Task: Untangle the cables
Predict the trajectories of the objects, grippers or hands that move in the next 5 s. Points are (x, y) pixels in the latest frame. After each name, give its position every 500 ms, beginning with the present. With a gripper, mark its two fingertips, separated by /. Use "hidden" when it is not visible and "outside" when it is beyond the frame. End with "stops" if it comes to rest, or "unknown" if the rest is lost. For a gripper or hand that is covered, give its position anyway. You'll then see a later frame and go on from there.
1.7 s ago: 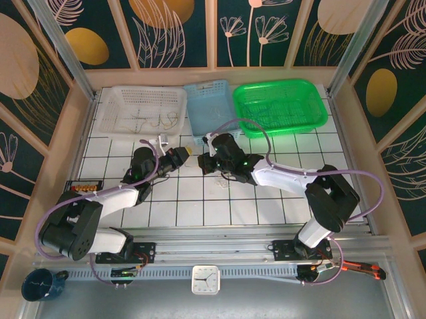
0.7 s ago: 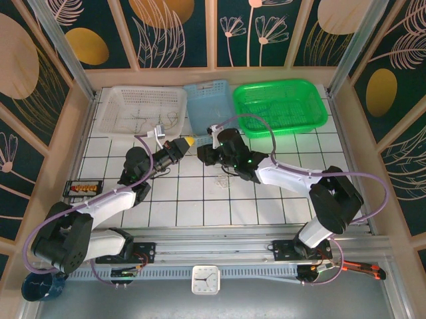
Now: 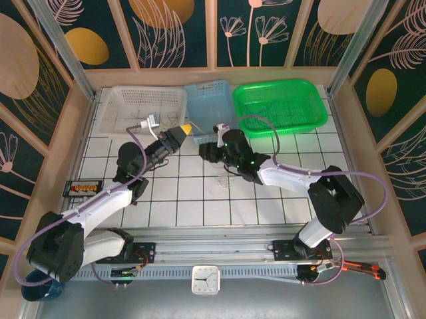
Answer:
thin yellow cable: (194, 129) (171, 97) (155, 110) (157, 121) stops
thin white cable: (222, 178) (222, 178) (222, 178) (222, 178) (222, 178) (222, 178) (218, 166) (216, 158) (216, 158) (216, 158) (219, 158)
thin white cable: (222, 181) (222, 181) (222, 181) (222, 181) (222, 181) (222, 181) (218, 168) (216, 159) (216, 159) (216, 160) (223, 165)
robot's left gripper: (190, 127)/(190, 127) (169, 94)/(169, 94) (149, 91)/(149, 91) (140, 103)/(157, 94) (158, 121)/(174, 116) (182, 151)/(195, 147) (183, 150)/(195, 145) (196, 153)/(204, 149) (203, 156)/(208, 153) (208, 152)/(209, 152) (209, 146)/(209, 146)
robot's right gripper: (200, 147)/(207, 146) (208, 155)/(217, 154) (216, 152)/(226, 151) (229, 153)/(238, 153) (233, 168)/(242, 168) (229, 175)/(237, 176) (222, 158)/(222, 158) (223, 152)/(223, 152) (223, 152)/(223, 152) (223, 153)/(223, 153) (234, 161)/(234, 161)

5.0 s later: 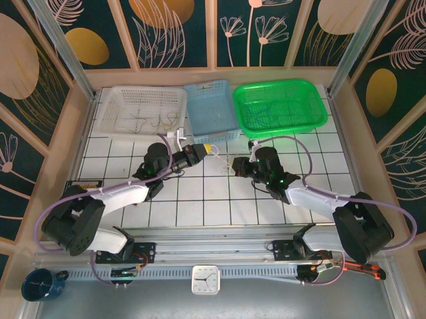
thin white cable: (219, 158) (220, 161) (220, 164) (221, 166) (221, 165) (220, 163) (219, 159) (217, 155) (216, 151) stops
thin white cable: (223, 165) (222, 167) (222, 169) (221, 170) (221, 167) (220, 166) (220, 164) (220, 168) (215, 168) (212, 165) (212, 163)
robot's left gripper: (209, 146)/(209, 146) (205, 126)/(205, 126) (202, 141)/(207, 140) (202, 156)/(210, 153) (206, 158)/(212, 153) (211, 157)/(214, 154) (213, 149)/(213, 149) (213, 143)/(213, 143) (214, 141)/(214, 141) (213, 141)/(213, 141) (211, 138)/(211, 138)
robot's right gripper: (234, 161)/(234, 161) (234, 170)/(234, 170) (234, 167)/(234, 167) (232, 161)/(232, 161) (230, 160)/(230, 160) (228, 159)/(228, 159) (229, 159)/(229, 159) (227, 167)/(235, 168) (232, 154)/(241, 155) (227, 148)/(236, 147) (226, 158)/(234, 158)

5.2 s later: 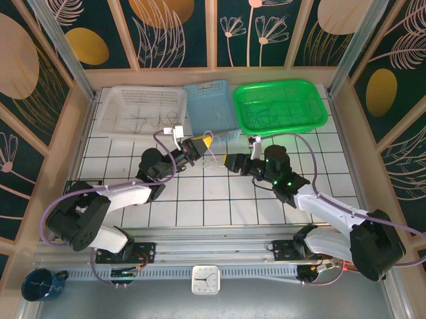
thin white cable: (214, 149) (213, 138) (211, 130) (212, 129) (212, 126) (209, 123) (208, 123) (223, 115) (236, 86) (223, 75) (220, 91)
robot's left gripper: (210, 138)/(210, 138) (206, 140)/(210, 142) (192, 139)/(205, 147) (193, 143)/(210, 155) (192, 143)/(209, 154) (194, 138)/(212, 150) (205, 139)/(211, 143) (205, 152)/(205, 152) (198, 156)/(203, 159) (188, 146)/(205, 155) (169, 145)/(186, 150)
robot's right gripper: (223, 157)/(230, 157) (225, 147)/(225, 147) (223, 118)/(224, 117) (223, 115)/(224, 115) (224, 111)/(224, 111) (224, 110)/(224, 110) (222, 112)/(222, 112) (259, 75)/(259, 75) (261, 56)/(261, 56) (244, 43)/(244, 43) (232, 64)/(232, 64)

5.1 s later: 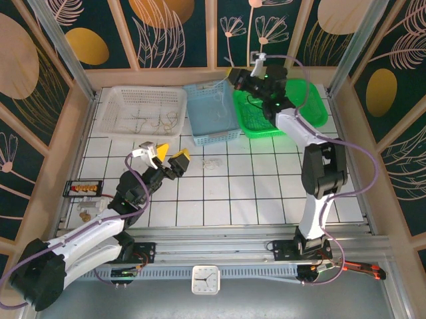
thin white cable: (220, 95) (211, 118) stops
thin white cable: (212, 163) (212, 163) (212, 163) (212, 163) (212, 163) (212, 163) (212, 161) (211, 158) (215, 148) (218, 139) (219, 135)
robot's left gripper: (168, 145)/(186, 149) (168, 147)/(185, 149) (171, 147)/(187, 148) (183, 152)/(199, 149) (194, 165)/(204, 165) (199, 164)/(205, 165) (200, 168)/(205, 169) (206, 162)/(206, 162) (210, 151)/(210, 151) (211, 148)/(211, 148) (213, 143)/(213, 143)
robot's right gripper: (227, 71)/(227, 71) (204, 105)/(214, 105) (215, 116)/(226, 115) (214, 161)/(222, 161) (228, 157)/(237, 158) (232, 157)/(240, 159) (232, 158)/(241, 160) (231, 159)/(239, 160) (229, 154)/(238, 154) (240, 144)/(248, 145) (234, 144)/(240, 144)

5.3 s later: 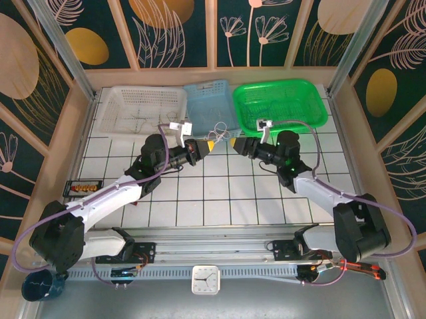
thin white cable: (219, 133) (223, 132) (244, 128) (255, 126) (260, 132) (259, 127) (257, 118) (244, 124) (227, 138) (223, 141) (222, 140)
robot's left gripper: (213, 143)/(213, 143) (213, 142)/(213, 142) (211, 147)/(211, 147) (205, 154)/(205, 154) (201, 161)/(201, 161) (194, 166)/(196, 166) (194, 145)/(204, 149) (203, 123)/(213, 129) (214, 122)/(224, 130) (215, 129)/(224, 135) (213, 129)/(217, 131)
robot's right gripper: (231, 140)/(237, 140) (226, 134)/(227, 134) (267, 117)/(267, 117) (286, 113)/(286, 113) (297, 108)/(297, 109) (301, 97)/(301, 97) (280, 102)/(280, 102) (256, 113)/(256, 113) (234, 128)/(234, 128) (228, 131)/(229, 131) (223, 135)/(223, 135)

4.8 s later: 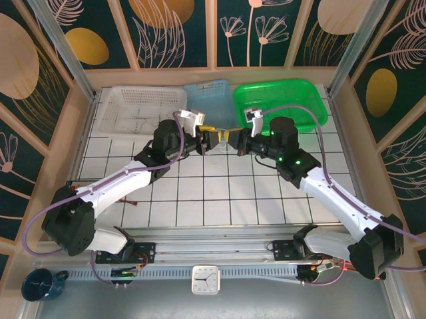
thin white cable: (223, 140) (222, 139) (221, 138) (224, 135) (228, 132) (230, 130) (231, 130) (231, 131) (231, 132) (226, 126) (218, 123)
robot's left gripper: (214, 129)/(220, 132) (214, 129)/(215, 130) (214, 130)/(214, 130) (217, 121)/(217, 121) (220, 114)/(220, 114) (221, 114)/(221, 114) (221, 113)/(221, 113) (209, 102)/(209, 102) (191, 98)/(191, 98) (183, 102)/(183, 102) (191, 87)/(191, 87)
robot's right gripper: (225, 134)/(225, 134) (224, 136)/(224, 136) (232, 134)/(240, 131) (250, 148)/(261, 145) (236, 155)/(247, 148) (234, 140)/(247, 133) (234, 133)/(235, 133) (243, 164)/(243, 164) (269, 156)/(269, 156) (277, 151)/(278, 151) (245, 131)/(245, 131)

